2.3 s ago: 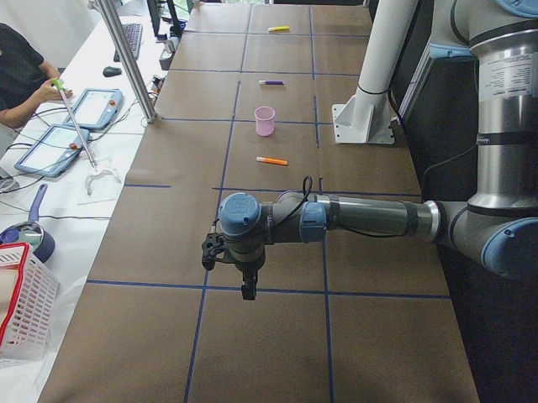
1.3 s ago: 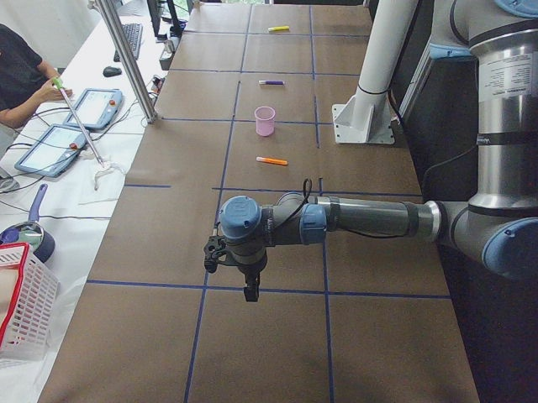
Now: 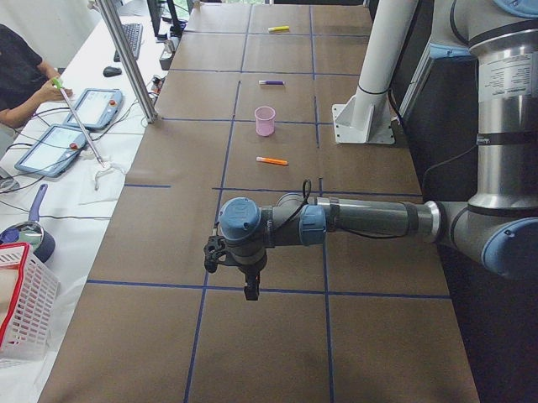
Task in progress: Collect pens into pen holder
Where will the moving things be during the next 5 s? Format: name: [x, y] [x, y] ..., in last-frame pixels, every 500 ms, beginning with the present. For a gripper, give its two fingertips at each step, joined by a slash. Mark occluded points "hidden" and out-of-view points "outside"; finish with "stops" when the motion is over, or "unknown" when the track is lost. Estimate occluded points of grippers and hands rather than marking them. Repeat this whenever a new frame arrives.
green pen: hidden hidden [250, 221] [250, 221] [250, 221] [250, 221] [250, 221] [247, 204] [248, 174] [252, 130] [253, 116]
robot's left gripper: [256, 293]/[258, 262] [257, 280]/[260, 249] [254, 247]/[260, 221] [247, 224]/[253, 202] [237, 229]/[241, 209] [246, 228]/[248, 210] [249, 227]/[250, 220] [247, 219]/[247, 216] [241, 175]/[242, 172] [249, 120]/[252, 117] [250, 92]/[253, 90]

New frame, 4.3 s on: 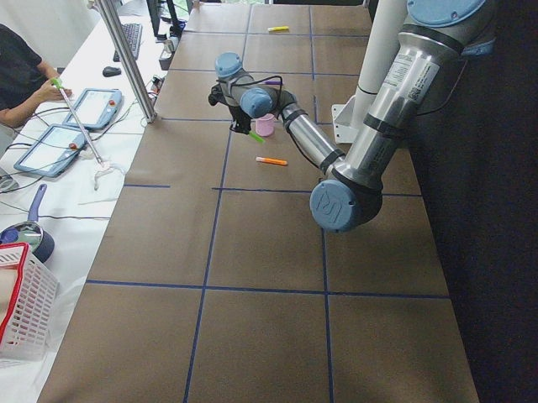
green pen: [252, 134] [253, 120] [253, 106] [254, 92] [260, 106] [264, 116] [265, 118] hidden hidden hidden hidden
robot's left gripper: [246, 136]/[248, 133] [251, 98]/[254, 96] [251, 89]/[254, 87] [252, 93]/[255, 91] [259, 102]/[262, 100] [257, 105]/[268, 99] [252, 105]/[268, 98] [238, 127]/[254, 120] [232, 156]/[247, 147] [235, 170]/[248, 158] [235, 170]/[248, 157]
robot's right gripper: [278, 1]/outside [278, 3]/outside [278, 3]/outside [278, 4]/outside [278, 4]/outside [278, 4]/outside [278, 7]/[276, 1] [274, 12]/[273, 6] [271, 19]/[270, 13] [272, 28]/[271, 22] [275, 29]/[273, 24]

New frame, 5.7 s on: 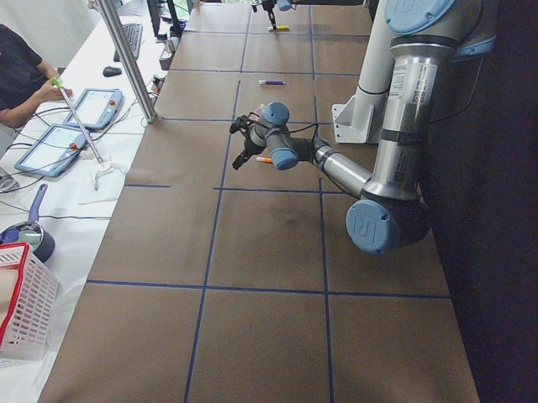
yellow pen: [278, 29] [271, 27] [264, 25] [256, 23] [255, 40] [253, 58] hidden hidden hidden hidden hidden
robot's left gripper: [236, 169]/[249, 156] [236, 167]/[249, 154] [241, 166]/[253, 153] [240, 162]/[253, 149] [238, 157]/[251, 144] [237, 148]/[249, 136] stops
robot's right gripper: [275, 29]/[274, 28] [272, 29]/[272, 28] [263, 20]/[262, 19] [250, 22]/[249, 21] [242, 35]/[241, 34] [246, 51]/[246, 50] [258, 69]/[258, 68] [262, 78]/[262, 77] [262, 84]/[261, 82] [260, 93]/[260, 91] [260, 98]/[259, 92]

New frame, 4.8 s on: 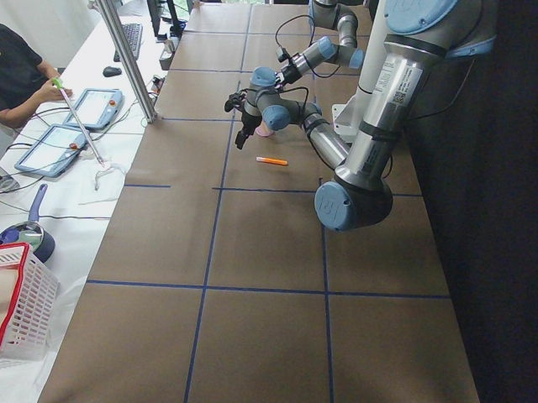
orange pen: [272, 160] [272, 160] [272, 160] [272, 160] [272, 160] [272, 160] [272, 162] [268, 154] [264, 139] [260, 119] [257, 99]
robot's left gripper: [240, 149]/[250, 136] [243, 151]/[253, 139] [253, 159]/[262, 146] [264, 163]/[272, 149] [263, 166]/[271, 152] [261, 168]/[269, 155] [265, 165]/[267, 161] [263, 159]/[265, 157] [256, 135]/[258, 132] [251, 107]/[252, 104] [249, 96]/[251, 93]
robot's right gripper: [260, 96]/[259, 93] [260, 94]/[258, 87] [260, 79]/[258, 74] [256, 63]/[257, 58] [257, 59]/[258, 53] stops

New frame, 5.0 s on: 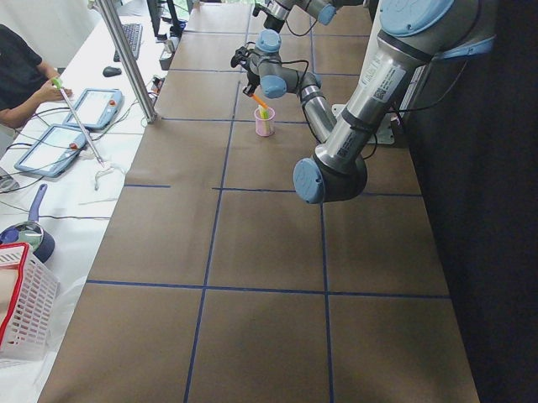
orange pen: [257, 99] [259, 98] [260, 101] [262, 114] [263, 119] [264, 120] hidden hidden hidden hidden hidden
robot's left gripper: [249, 96]/[251, 93] [253, 92]/[256, 89] [254, 95]/[256, 93] [254, 102]/[257, 99] [250, 107]/[262, 94] [236, 115]/[245, 100] [235, 138]/[243, 119] [237, 156]/[243, 136] stops
robot's right gripper: [257, 58]/[258, 52] [257, 57]/[258, 51] [257, 57]/[258, 51] [258, 56]/[259, 51] [259, 57]/[260, 51] [259, 51]/[262, 45] [258, 62]/[260, 53] [257, 73]/[258, 64] [261, 80]/[262, 71] [267, 84]/[267, 77] [269, 85]/[269, 79]

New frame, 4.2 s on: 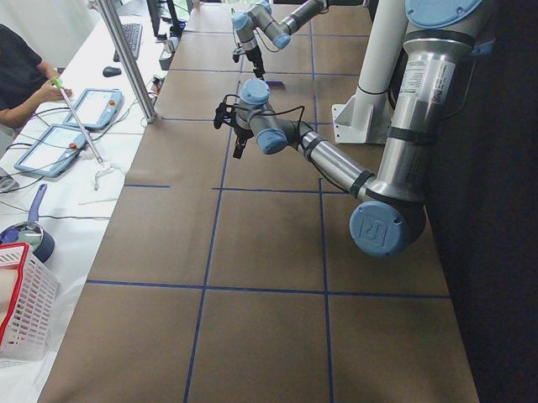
robot's right gripper: [263, 81]/[264, 73] [268, 85]/[268, 78] [270, 85]/[270, 80] [270, 83]/[270, 81] [263, 74]/[263, 73] [259, 74]/[258, 73] [258, 83]/[257, 82] [259, 86]/[258, 85] [259, 96]/[257, 95] [263, 101]/[260, 98] [264, 98]/[258, 91]

